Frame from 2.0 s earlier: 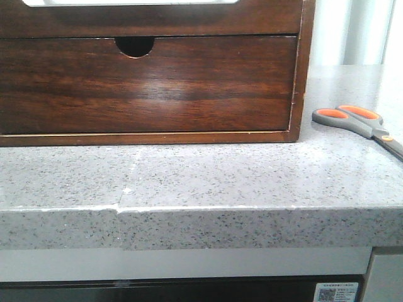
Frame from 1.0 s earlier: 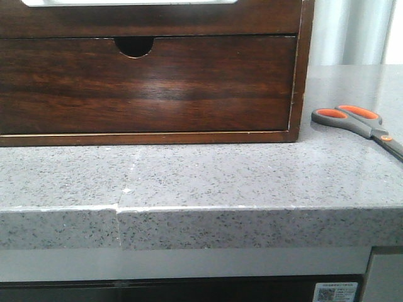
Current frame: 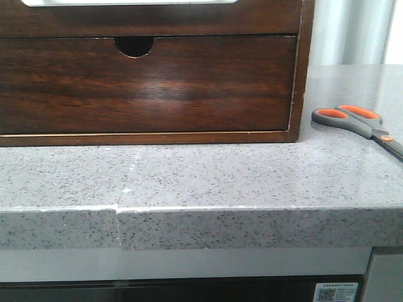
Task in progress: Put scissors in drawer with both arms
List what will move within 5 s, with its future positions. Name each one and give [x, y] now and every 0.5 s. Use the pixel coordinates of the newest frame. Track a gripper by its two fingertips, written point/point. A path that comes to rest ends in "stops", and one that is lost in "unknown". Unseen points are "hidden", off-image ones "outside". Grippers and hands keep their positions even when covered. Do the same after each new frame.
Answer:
wooden drawer with window: [146, 16] [146, 16] [146, 16] [146, 16] [146, 16] [146, 16] [146, 16] [146, 16] [148, 18] [163, 23] [165, 25]
left gripper: outside outside outside outside outside outside [89, 8]/[83, 1] [90, 3]/[87, 0] [76, 4]/[74, 0] [36, 6]/[35, 0] [32, 6]/[31, 0]

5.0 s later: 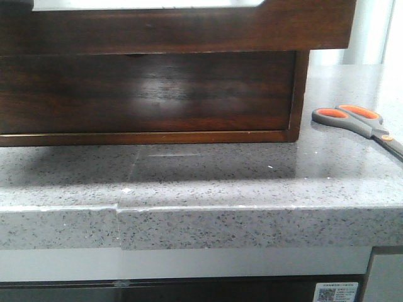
grey and orange scissors: [364, 126] [364, 126] [364, 126] [364, 126] [364, 126] [364, 126] [364, 126] [367, 125] [376, 120] hidden hidden
right gripper: outside outside outside outside outside [365, 121]/[402, 116] [359, 135]/[401, 130] [364, 137]/[397, 134] [378, 130]/[400, 128] outside outside

